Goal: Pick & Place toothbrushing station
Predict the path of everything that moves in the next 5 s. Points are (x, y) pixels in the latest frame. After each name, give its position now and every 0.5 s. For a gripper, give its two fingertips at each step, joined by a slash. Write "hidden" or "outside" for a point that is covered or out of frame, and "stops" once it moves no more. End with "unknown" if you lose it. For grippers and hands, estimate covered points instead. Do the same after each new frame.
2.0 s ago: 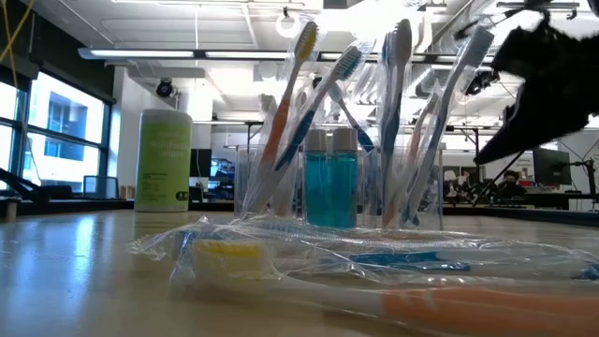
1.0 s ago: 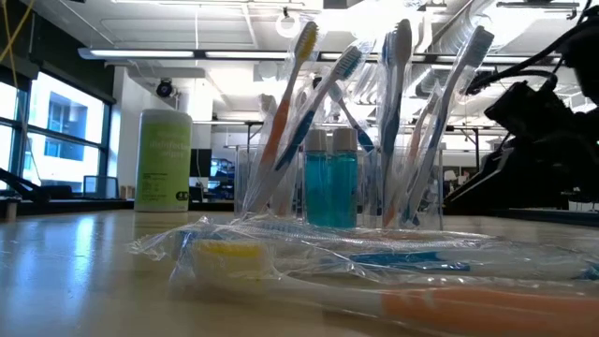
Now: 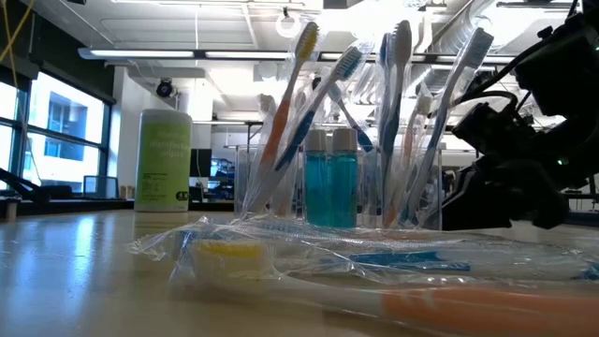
wrapped orange toothbrush: (412, 222) (430, 184) (449, 146) (454, 112) (441, 83) (428, 53) (417, 107) (417, 133) (421, 131) stops
robot's right gripper: (420, 228)/(419, 226) (431, 212)/(431, 212) (467, 130)/(467, 130) (483, 36)/(483, 36) outside outside (415, 10)/(415, 10) (420, 50)/(420, 50) outside/(445, 6) outside outside/(535, 115)

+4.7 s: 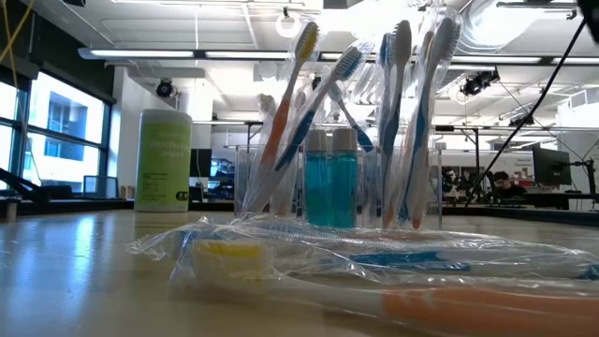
wrapped orange toothbrush: (376, 235) (376, 235) (377, 235) (381, 234) (388, 231) hidden hidden hidden hidden hidden hidden
robot's right gripper: outside (557, 187)/(499, 174) (538, 226)/(480, 210) (514, 268)/(474, 251) (499, 259)/(495, 258) (525, 195)/(520, 194) outside outside outside outside outside

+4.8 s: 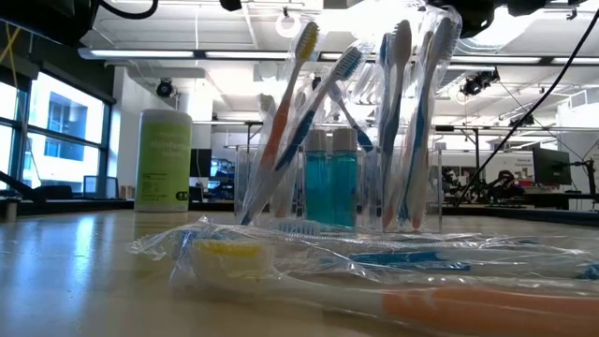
wrapped orange toothbrush: hidden hidden hidden hidden (247, 11) (252, 33) (255, 61) (257, 89) (262, 119) (265, 130) (267, 130)
robot's left gripper: outside outside outside outside outside outside (262, 41)/(262, 41) (272, 64)/(273, 63) (277, 85)/(278, 84) (276, 104)/(281, 105) outside

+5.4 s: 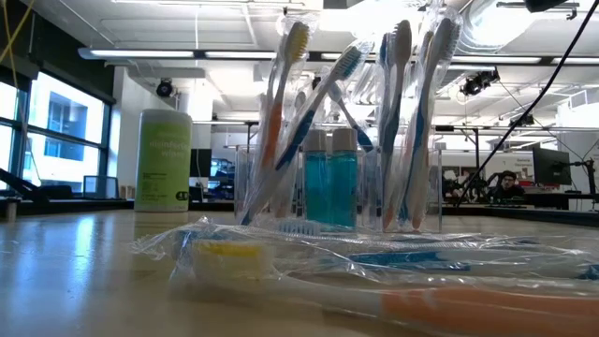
wrapped blue toothbrush: (386, 258) (386, 258) (386, 258) (388, 258) (396, 240) (366, 189) (272, 127) (177, 66) (240, 47) (251, 39) (266, 60)
robot's left gripper: outside (214, 109)/(184, 115) (226, 172)/(195, 183) (230, 208)/(197, 212) (226, 252)/(195, 261) (191, 232)/(191, 232) outside outside outside outside outside

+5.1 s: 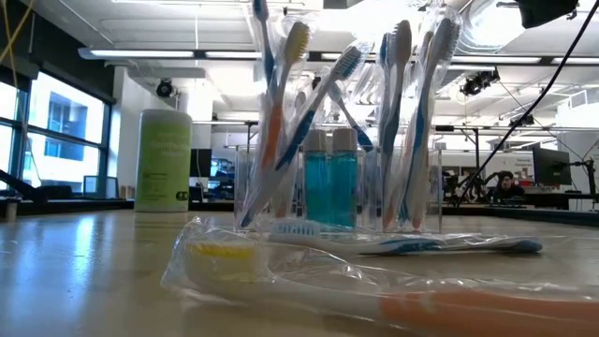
wrapped blue toothbrush: (269, 64) (282, 119) (284, 129) (281, 131) stops
wrapped blue toothbrush: (404, 242) (404, 242) (404, 242) (404, 242) (404, 242) (404, 242) (392, 243) (387, 241) (384, 237) (421, 198) (459, 159)
robot's left gripper: outside (273, 42)/(273, 42) (277, 56)/(277, 56) (268, 50)/(271, 51) outside outside outside outside outside outside outside
robot's right gripper: outside outside outside outside outside outside/(550, 120) (522, 238)/(482, 213) (540, 265)/(489, 244) (523, 265)/(508, 259) (549, 252)/(548, 252) outside

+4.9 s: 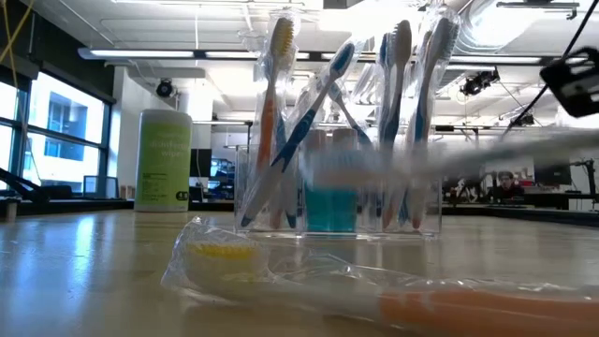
wrapped blue toothbrush: (459, 159) hidden hidden hidden hidden hidden hidden hidden hidden (590, 33) hidden
robot's left gripper: outside outside outside outside outside outside outside outside outside (294, 1)/outside outside

